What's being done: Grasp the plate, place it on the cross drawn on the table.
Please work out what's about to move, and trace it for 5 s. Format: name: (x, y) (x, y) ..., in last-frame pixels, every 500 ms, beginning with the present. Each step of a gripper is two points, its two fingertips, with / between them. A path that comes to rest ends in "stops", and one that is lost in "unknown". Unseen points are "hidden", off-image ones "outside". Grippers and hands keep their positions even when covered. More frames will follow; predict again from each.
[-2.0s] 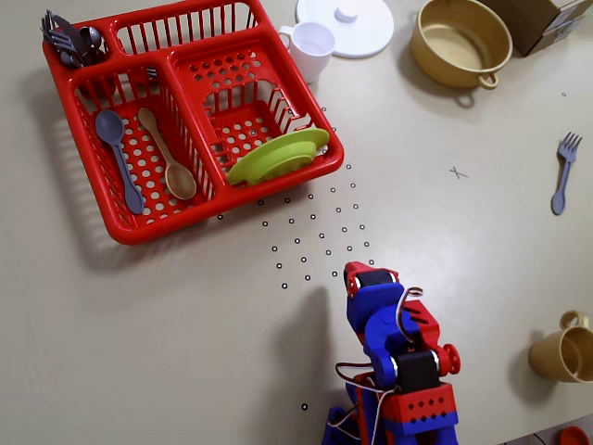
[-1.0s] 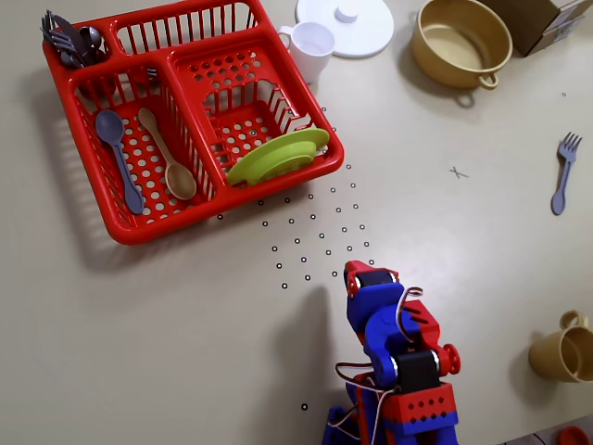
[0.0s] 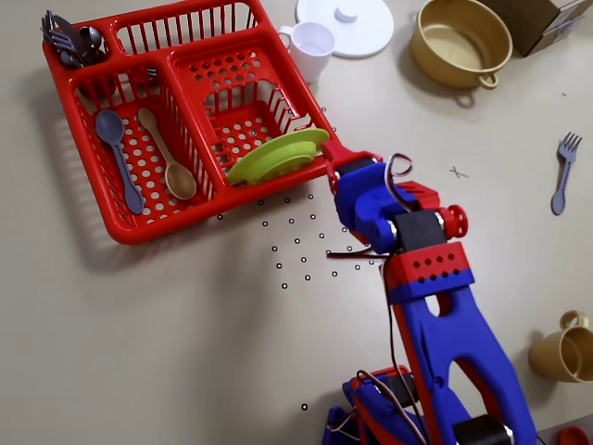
green plate: (278, 159) (278, 159) (278, 159) (278, 159) (277, 159) (277, 163) (279, 171) (274, 181) (265, 176) (261, 175) (255, 169)
red dish rack: (188, 113) (188, 113) (188, 113) (188, 113) (188, 113) (188, 115) (183, 122) (182, 132) (172, 130) (169, 129) (163, 123)
blue spoon: (119, 159) (119, 159) (119, 159) (119, 159) (119, 159) (119, 160) (116, 170) (112, 180) (104, 178) (100, 177) (95, 170)
tan spoon: (169, 158) (169, 158) (169, 158) (169, 158) (169, 158) (169, 159) (167, 167) (164, 177) (155, 174) (151, 174) (145, 168)
red and blue gripper: (323, 142)/(326, 149) (318, 132)/(323, 150) (308, 116)/(321, 159) (288, 117)/(308, 171) (280, 129)/(295, 173) (276, 139)/(290, 173) (282, 161)/(287, 174) (277, 170)/(282, 182) (272, 166)/(277, 178) (269, 164)/(274, 177) (263, 158)/(267, 170)

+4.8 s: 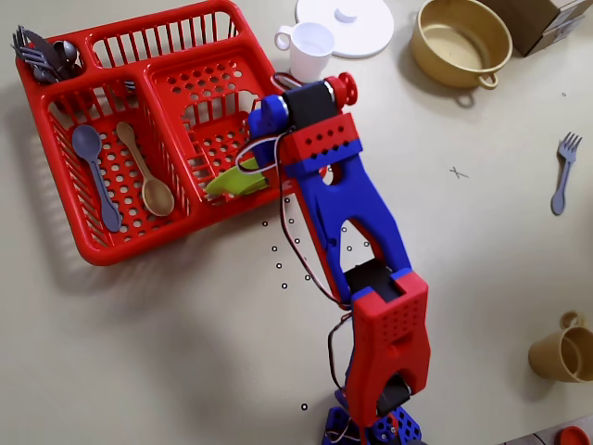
green plate: (257, 173) (252, 162) (224, 68) (233, 18) (359, 4) (446, 67) (481, 118) (474, 144) (462, 149) (454, 157) (453, 162)
red dish rack: (165, 127) (160, 116) (150, 96) (145, 88) stops
blue spoon: (96, 174) (92, 163) (82, 144) (79, 136) stops
tan spoon: (147, 172) (143, 162) (130, 141) (125, 133) stops
red and blue gripper: (265, 162)/(270, 174) (259, 151)/(264, 163) (248, 64)/(251, 77) (265, 20)/(266, 32) (382, 9)/(382, 20) (461, 69)/(459, 79) (490, 118)/(488, 128) (479, 144)/(478, 154) (466, 151)/(465, 161) (455, 156)/(455, 168) (452, 153)/(452, 168)

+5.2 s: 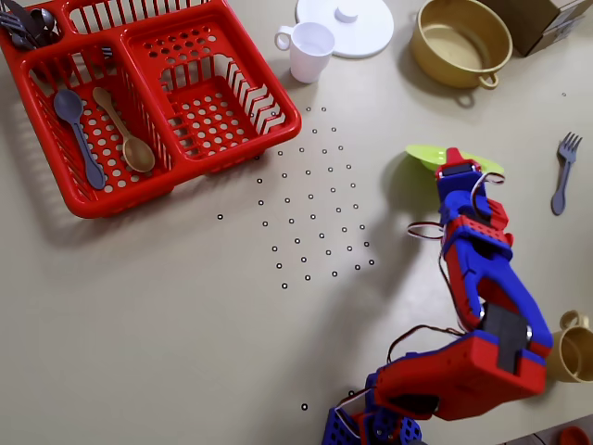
green plate: (454, 161) (459, 149) (455, 160) (452, 172) (448, 175) stops
red and blue gripper: (452, 149)/(452, 166) (460, 133)/(459, 157) (448, 136)/(451, 169) (441, 147)/(444, 179) (439, 157)/(441, 186) (432, 159)/(432, 186) (400, 145)/(399, 165) (381, 175)/(378, 192) (364, 216)/(362, 231) (356, 239)/(351, 248) (353, 261)/(350, 270)

